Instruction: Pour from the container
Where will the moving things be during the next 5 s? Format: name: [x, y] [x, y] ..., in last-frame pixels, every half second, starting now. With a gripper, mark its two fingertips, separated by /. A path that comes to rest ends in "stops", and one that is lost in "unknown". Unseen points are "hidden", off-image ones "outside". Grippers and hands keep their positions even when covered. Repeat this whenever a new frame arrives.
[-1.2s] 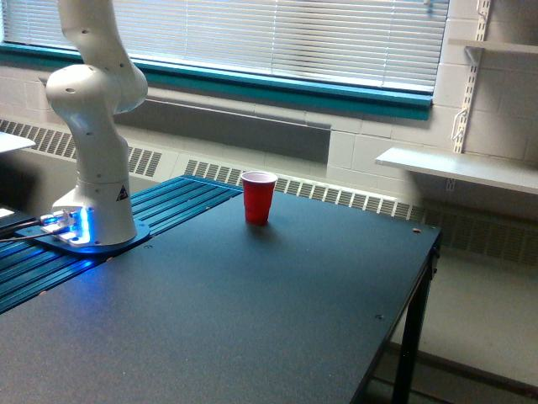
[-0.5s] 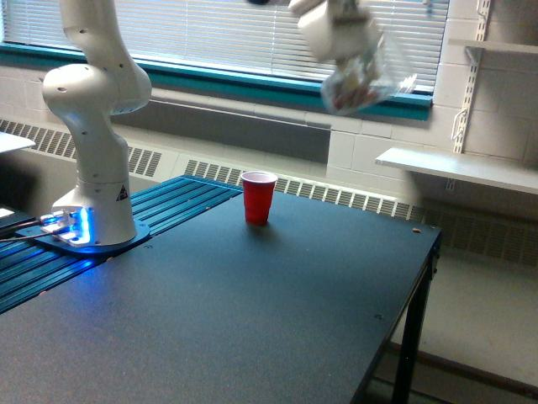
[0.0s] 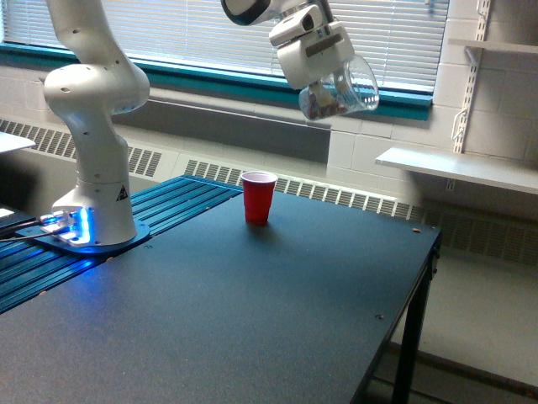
clear plastic cup: [340, 89] [319, 94] [298, 100] [274, 108] [246, 120] [237, 126] [237, 130] [234, 136] [229, 141] [231, 145] [233, 147]
gripper: [333, 100]/[335, 99] [319, 104]/[321, 102] [295, 107]/[296, 106] [276, 110]/[276, 108] [245, 123]/[245, 121] [236, 128]/[237, 127] [236, 134]/[237, 132] [233, 139]/[234, 138] [226, 143]/[227, 141] [228, 146]/[229, 144] [228, 149]/[230, 147]

